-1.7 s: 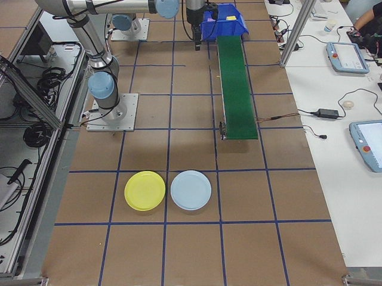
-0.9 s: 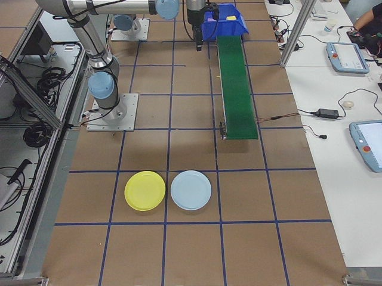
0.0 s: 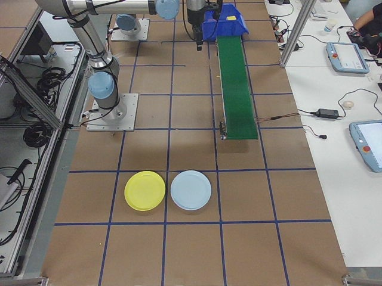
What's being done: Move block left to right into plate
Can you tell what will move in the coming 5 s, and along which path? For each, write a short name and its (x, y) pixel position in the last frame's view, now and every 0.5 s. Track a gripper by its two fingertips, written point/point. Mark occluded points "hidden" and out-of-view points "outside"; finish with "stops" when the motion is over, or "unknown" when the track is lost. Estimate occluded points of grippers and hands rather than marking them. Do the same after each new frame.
purple block: hidden hidden hidden hidden hidden (233, 27) (234, 30) (234, 36) (234, 42) hidden hidden
robot's left gripper: (218, 11)/(218, 18) (215, 19)/(215, 25) (213, 25)/(213, 26) (217, 16)/(217, 18) (226, 4)/(226, 6) (233, 16)/(233, 18) (234, 26)/(234, 34) (231, 25)/(232, 32) (230, 6)/(232, 13) (233, 11)/(237, 17) (234, 15)/(238, 22)
robot's right gripper: (197, 40)/(200, 50) (197, 40)/(200, 50) (197, 40)/(200, 51) (197, 40)/(200, 50) (197, 40)/(199, 50) (197, 40)/(200, 50) (207, 43)/(211, 55) (223, 53)/(226, 67) (238, 57)/(240, 71) (241, 54)/(240, 68) (238, 53)/(236, 67)

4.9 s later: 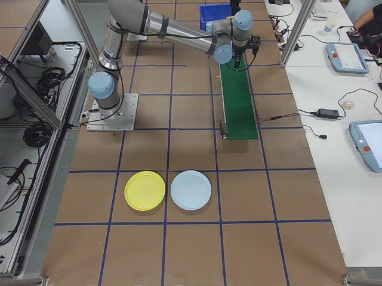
purple block: hidden hidden (235, 58) (236, 61) (236, 65) (236, 68) (237, 72) (225, 103) (213, 136) (200, 167) (192, 175)
yellow block: hidden hidden hidden hidden (230, 10) (229, 17) (230, 28) (230, 32) (230, 36) (230, 40) (231, 43)
robot's left gripper: (234, 15)/(238, 22) (233, 16)/(236, 23) (233, 21)/(234, 24) (234, 15)/(235, 18) (232, 4)/(232, 7) (230, 16)/(230, 18) (232, 27)/(232, 30) (233, 29)/(233, 35) (231, 28)/(232, 36) (227, 9)/(227, 18) outside
robot's right gripper: (239, 53)/(237, 67) (236, 55)/(233, 69) (234, 58)/(230, 71) (235, 57)/(231, 70) (236, 57)/(232, 70) (237, 58)/(233, 72) (236, 69)/(235, 73) (242, 80)/(244, 84) (236, 116)/(240, 119) (192, 164)/(197, 173) (174, 174)/(182, 190)

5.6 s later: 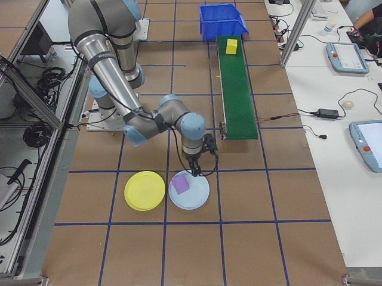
yellow block: (232, 46) (232, 49) hidden hidden (234, 61) (234, 65) (234, 68) (235, 71) (236, 80) (238, 94) (213, 121)
robot's right gripper: (189, 155)/(196, 172) (215, 106)/(219, 120) (227, 74)/(226, 88) (237, 59)/(232, 72) (237, 58)/(231, 71) (236, 57)/(230, 70) (235, 59)/(229, 72) (235, 64)/(231, 73) (234, 75)/(233, 79) (234, 90)/(236, 94) (195, 142)/(197, 147)

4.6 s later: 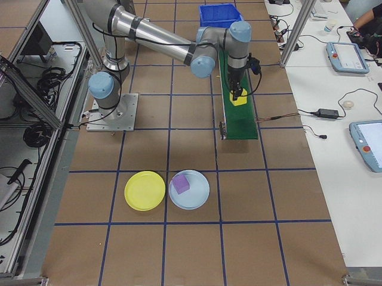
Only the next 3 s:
yellow block: (238, 97) (206, 127) (175, 157) (147, 184) stops
robot's right gripper: (230, 99)/(232, 104) (186, 150)/(187, 156) (150, 171)/(150, 186) (143, 172)/(143, 191) (162, 161)/(164, 180) (196, 108)/(198, 123) (201, 59)/(199, 71)

